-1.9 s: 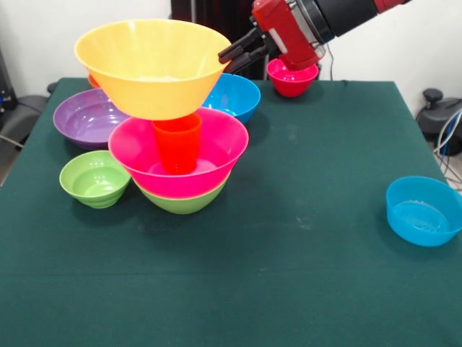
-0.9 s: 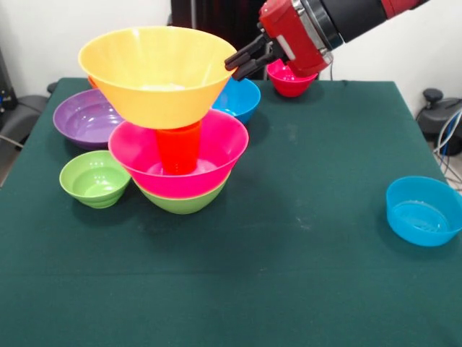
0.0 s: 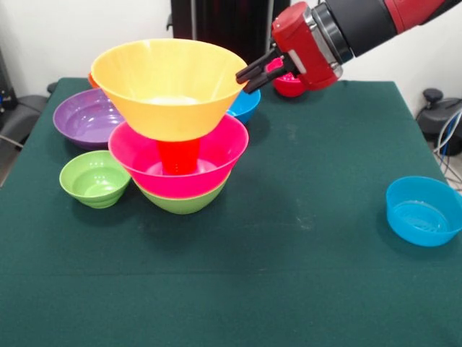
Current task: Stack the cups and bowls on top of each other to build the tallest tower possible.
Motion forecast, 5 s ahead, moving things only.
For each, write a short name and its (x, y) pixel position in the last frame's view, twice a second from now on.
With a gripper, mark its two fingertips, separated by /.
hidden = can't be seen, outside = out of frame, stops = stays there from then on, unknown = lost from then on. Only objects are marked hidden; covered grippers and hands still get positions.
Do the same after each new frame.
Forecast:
large yellow bowl: (170, 89) (180, 92) (182, 96) (182, 97) (181, 96) (178, 94) (178, 93) (178, 92) (177, 92) (176, 90) (174, 87)
red two-finger gripper: (238, 78)/(245, 90) (247, 80)/(256, 92) (250, 84)/(258, 95) (249, 85)/(258, 97) (249, 84)/(257, 96) (247, 81)/(255, 93) (246, 80)/(255, 92) (246, 80)/(255, 92) (246, 80)/(254, 91) (244, 78)/(252, 89) (242, 76)/(250, 87)

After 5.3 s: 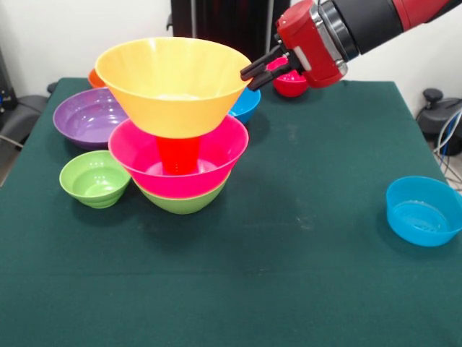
large yellow bowl: (174, 87) (172, 85) (171, 84) (171, 83) (170, 83) (171, 89) (171, 100) stops
red two-finger gripper: (242, 75)/(250, 87) (239, 74)/(247, 85) (238, 73)/(246, 85) (238, 73)/(246, 84) (238, 72)/(246, 84) (234, 65)/(249, 85) (228, 51)/(252, 85) (226, 45)/(249, 80) (227, 43)/(250, 79) (233, 40)/(255, 76) (241, 33)/(263, 70)

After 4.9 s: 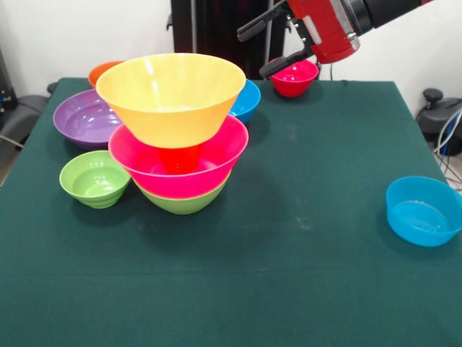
red two-finger gripper: (239, 35)/(261, 72) (254, 22)/(276, 61) (287, 39)/(315, 75) (314, 76)/(346, 106) (323, 103)/(358, 129) (335, 124)/(373, 146) (347, 140)/(388, 158) (341, 147)/(383, 166) (343, 150)/(384, 168) (353, 139)/(396, 158) (332, 96)/(372, 117)

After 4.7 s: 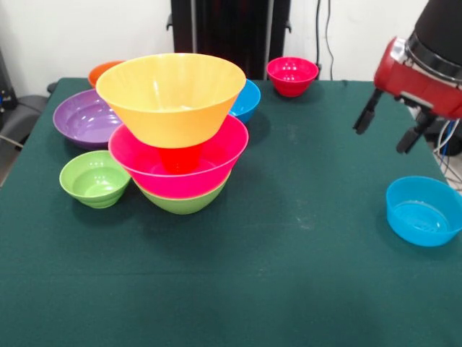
red two-finger gripper: (358, 131)/(401, 150) (315, 72)/(353, 95) (288, 19)/(322, 41) outside outside outside outside outside outside outside outside

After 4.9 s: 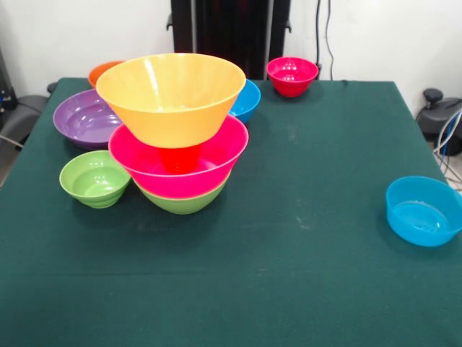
red two-finger gripper: outside outside (0, 6)/(6, 4) outside (47, 11)/(73, 9) (75, 25)/(101, 23) (85, 37)/(111, 34) (82, 44)/(107, 40) (73, 59)/(98, 55) (62, 85)/(87, 79) (58, 109)/(82, 100)

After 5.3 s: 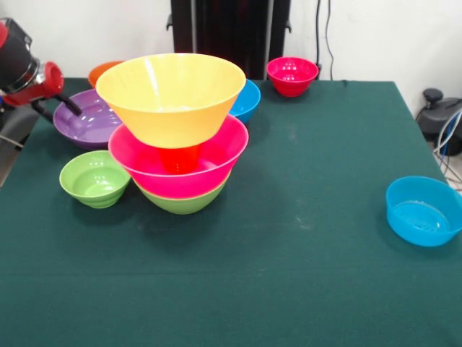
shallow purple bowl: (97, 119) (97, 119) (96, 119) (93, 118) (87, 119) (77, 119) (67, 110) (52, 95) (32, 82) (15, 64) (1, 46)
red two-finger gripper: (56, 123)/(79, 113) (52, 129)/(75, 119) (54, 130)/(72, 118) (53, 127)/(65, 121) (47, 128)/(58, 123) (36, 124)/(48, 119) (24, 113)/(37, 107) (9, 99)/(20, 94) outside outside outside

